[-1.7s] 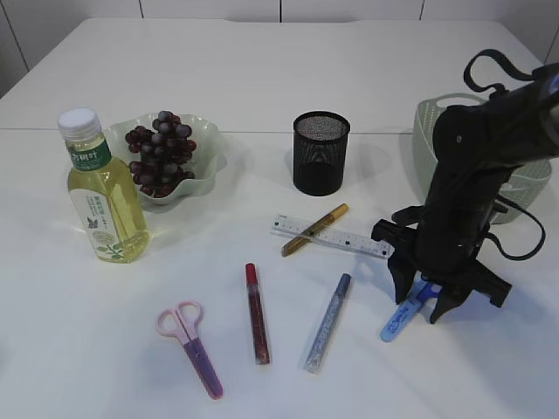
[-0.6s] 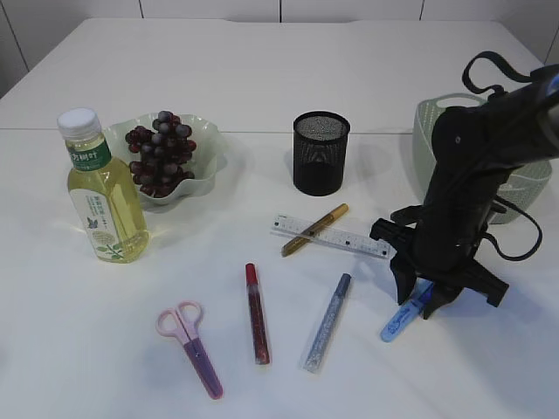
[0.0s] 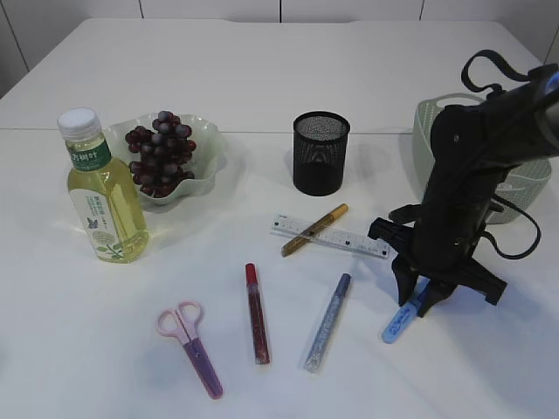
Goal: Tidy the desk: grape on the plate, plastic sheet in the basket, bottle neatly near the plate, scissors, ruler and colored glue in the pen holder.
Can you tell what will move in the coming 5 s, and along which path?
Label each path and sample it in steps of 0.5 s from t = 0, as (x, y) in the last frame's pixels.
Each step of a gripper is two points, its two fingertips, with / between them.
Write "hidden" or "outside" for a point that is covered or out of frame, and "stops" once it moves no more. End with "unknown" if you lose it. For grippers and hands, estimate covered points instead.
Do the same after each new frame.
blue scissors: (417, 302) (420, 309) (424, 315) (429, 315) (432, 307) (421, 260) (399, 178) (374, 101) (351, 65) (334, 78) (316, 91)
robot's right gripper: (406, 305)/(422, 315) (412, 312)/(430, 316) (420, 322)/(435, 318) (423, 323)/(437, 318) (425, 312)/(439, 306) (421, 278)/(435, 272) (391, 182)/(405, 177) (370, 95)/(384, 90) (333, 60)/(348, 54) (315, 63)/(329, 57) (309, 90)/(321, 85)

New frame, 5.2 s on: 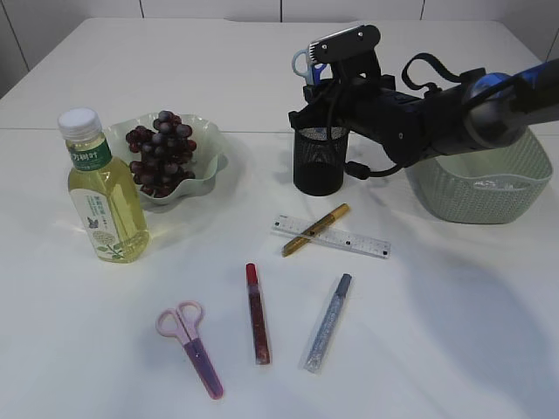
blue scissors: (315, 95) (316, 107) (318, 128) (320, 146) stops
robot's right gripper: (308, 95)/(320, 90) (311, 103)/(323, 98) (308, 108)/(326, 101) (298, 80)/(321, 76) (294, 76)/(320, 78) (197, 198)/(232, 189) (170, 294)/(207, 279) (173, 324)/(208, 309) (158, 329)/(190, 315) (157, 336)/(189, 321) (177, 349)/(208, 332)

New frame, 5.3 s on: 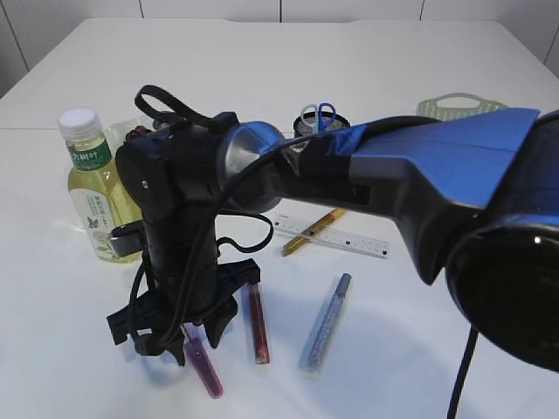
pink scissors: (191, 344) (191, 344) (191, 344) (191, 344) (196, 341) (199, 339) (200, 335) (194, 317) (209, 297) (226, 256) (247, 194)
robot's right gripper: (175, 362)/(207, 345) (179, 365)/(210, 348) (182, 369)/(213, 352) (184, 367)/(214, 349) (187, 365)/(214, 349) (194, 361)/(209, 352) (196, 359)/(210, 350) (191, 337)/(205, 328) (205, 314)/(219, 303) (234, 288)/(247, 275) (257, 213)/(269, 201)

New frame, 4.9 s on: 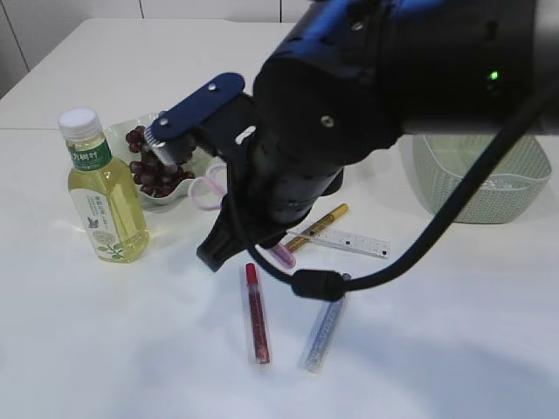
pink scissors: (239, 215) (286, 88) (305, 53) (315, 49) (314, 79) (319, 85) (324, 92) (322, 115) (317, 147) (317, 148) hidden
robot's right gripper: (248, 234)/(260, 221) (295, 105)/(307, 96) (311, 31)/(323, 24) (315, 62)/(326, 57) (312, 86)/(322, 81) (310, 91)/(320, 86) (322, 98)/(332, 93) (319, 100)/(334, 93) (325, 90)/(343, 83) (333, 108)/(353, 100) (331, 198)/(351, 186)

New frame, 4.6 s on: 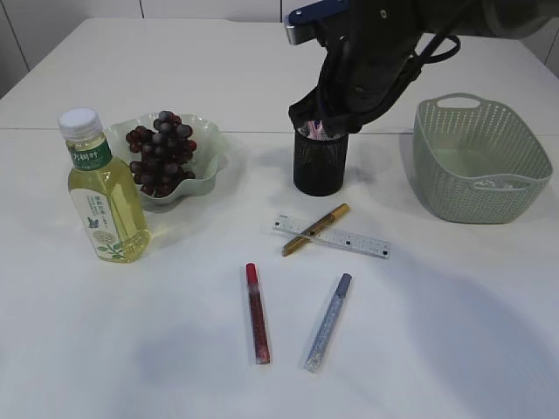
robot's right gripper: (327, 131)/(347, 121) (330, 204)/(349, 191) (341, 228)/(354, 215) (354, 209)/(372, 192) (356, 215)/(366, 192) (341, 243)/(350, 222) (326, 226)/(340, 197) (325, 240)/(338, 213) (326, 253)/(339, 227) stops

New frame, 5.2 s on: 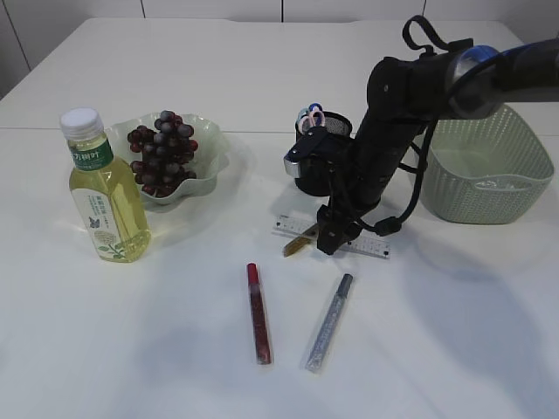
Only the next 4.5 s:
robot's right gripper: (325, 249)/(338, 223) (326, 250)/(338, 222) (328, 250)/(338, 223) (329, 251)/(338, 224) (329, 250)/(338, 224) (329, 256)/(338, 230) (328, 255)/(338, 229) (323, 252)/(334, 227) (325, 248)/(332, 231) (325, 246)/(331, 232)

